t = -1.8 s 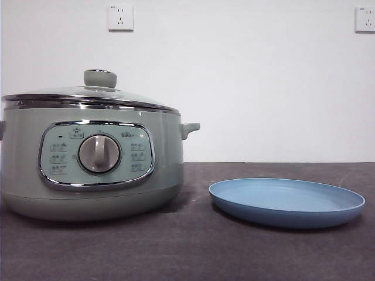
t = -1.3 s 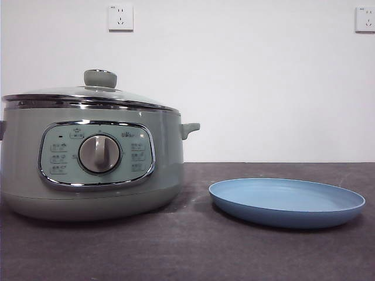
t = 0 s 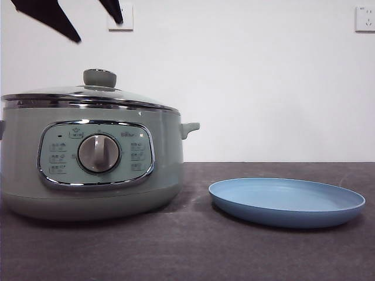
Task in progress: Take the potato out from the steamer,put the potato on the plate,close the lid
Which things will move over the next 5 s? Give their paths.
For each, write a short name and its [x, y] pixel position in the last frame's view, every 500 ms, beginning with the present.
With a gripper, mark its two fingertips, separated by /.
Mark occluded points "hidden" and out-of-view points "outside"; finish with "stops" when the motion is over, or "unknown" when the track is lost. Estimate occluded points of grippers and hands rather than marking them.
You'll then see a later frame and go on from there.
glass steamer lid: [91, 94] [91, 94] [90, 94] [90, 76] [88, 27] hidden hidden hidden hidden hidden hidden
left gripper: [79, 42]/[121, 24] [85, 79]/[126, 74] [86, 87]/[122, 89] [89, 65]/[119, 69] [87, 22]/[116, 27] outside outside outside outside outside outside
right gripper: outside outside outside outside outside outside [131, 11]/[169, 44] [66, 97]/[119, 105] [87, 116]/[129, 119] [106, 39]/[137, 37] outside

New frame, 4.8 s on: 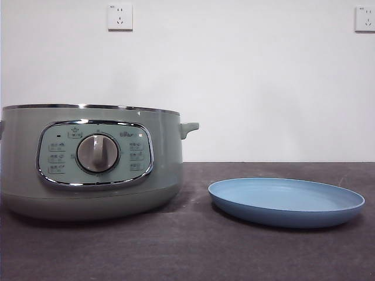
glass steamer lid: hidden hidden hidden hidden hidden hidden hidden [90, 55] [94, 95] stops
brown potato: hidden [315, 96] [307, 162] [304, 187] stops
left gripper: outside outside outside outside outside outside outside outside [94, 86]/[124, 90] [89, 89]/[125, 91] [83, 92]/[127, 92]
right gripper: outside [301, 97]/[336, 87] [293, 161]/[329, 155] [291, 186]/[327, 181] [289, 186]/[331, 183] [282, 147]/[338, 152] [290, 56]/[344, 70] [301, 32]/[354, 49] [301, 32]/[355, 49] [301, 32]/[355, 49] [294, 20]/[332, 38]

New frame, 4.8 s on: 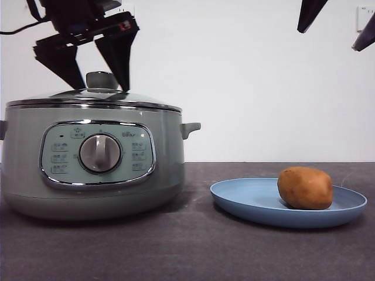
right gripper: [301, 32]/[355, 49] [285, 6]/[303, 25] outside outside outside outside outside outside outside outside outside

